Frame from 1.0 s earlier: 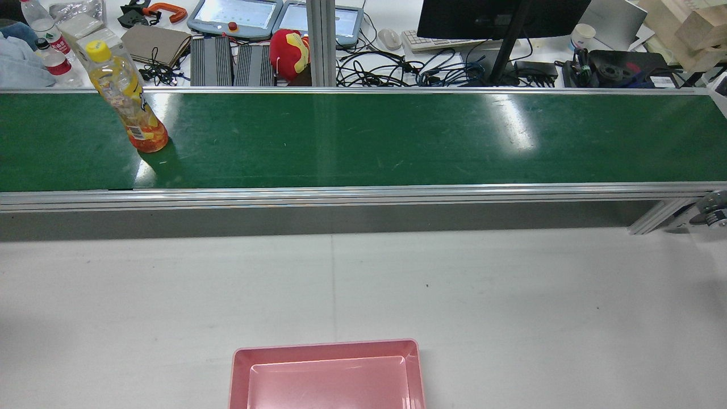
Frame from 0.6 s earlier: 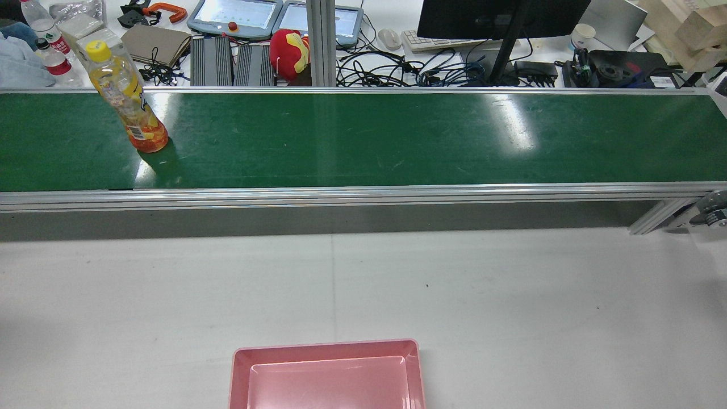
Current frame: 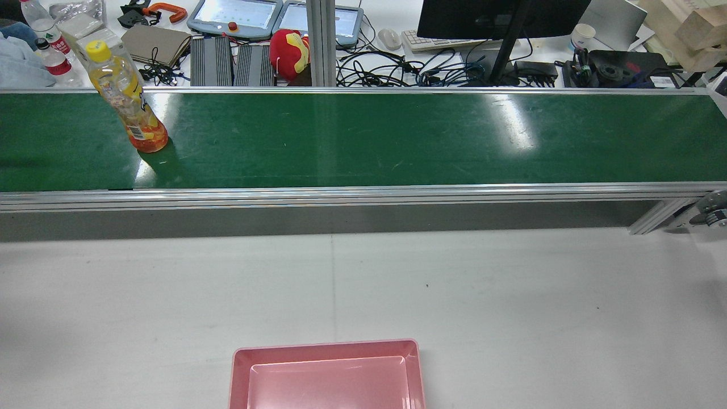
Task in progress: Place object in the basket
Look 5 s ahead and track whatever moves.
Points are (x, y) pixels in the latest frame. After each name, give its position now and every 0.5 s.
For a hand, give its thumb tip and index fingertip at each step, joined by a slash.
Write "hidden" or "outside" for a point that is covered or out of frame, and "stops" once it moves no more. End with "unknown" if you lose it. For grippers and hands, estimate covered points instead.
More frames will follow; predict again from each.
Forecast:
yellow-capped drink bottle: (127, 100) (127, 100) (127, 100) (127, 100) (128, 100) (129, 101) (132, 108) (140, 112) (202, 214) (226, 257) (271, 359)
left robot hand: outside (2, 117)/(6, 35) (71, 117)/(73, 43) (102, 116)/(106, 46) (130, 113)/(134, 48) (152, 95)/(153, 55) (168, 81)/(167, 70) (178, 83)/(177, 70) (242, 191)/(248, 180) (272, 233)/(276, 221) (321, 347)/(329, 330)

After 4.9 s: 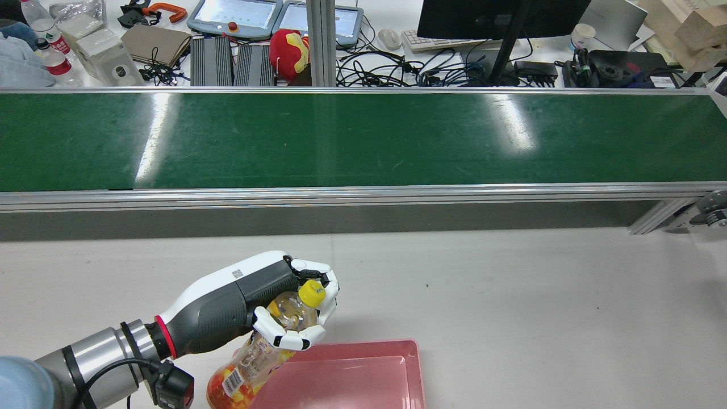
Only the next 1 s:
yellow-capped drink bottle: (265, 351) (309, 407) (317, 408)
left robot hand: (316, 336)/(324, 317) (350, 406)/(361, 403) (357, 408)/(368, 408)

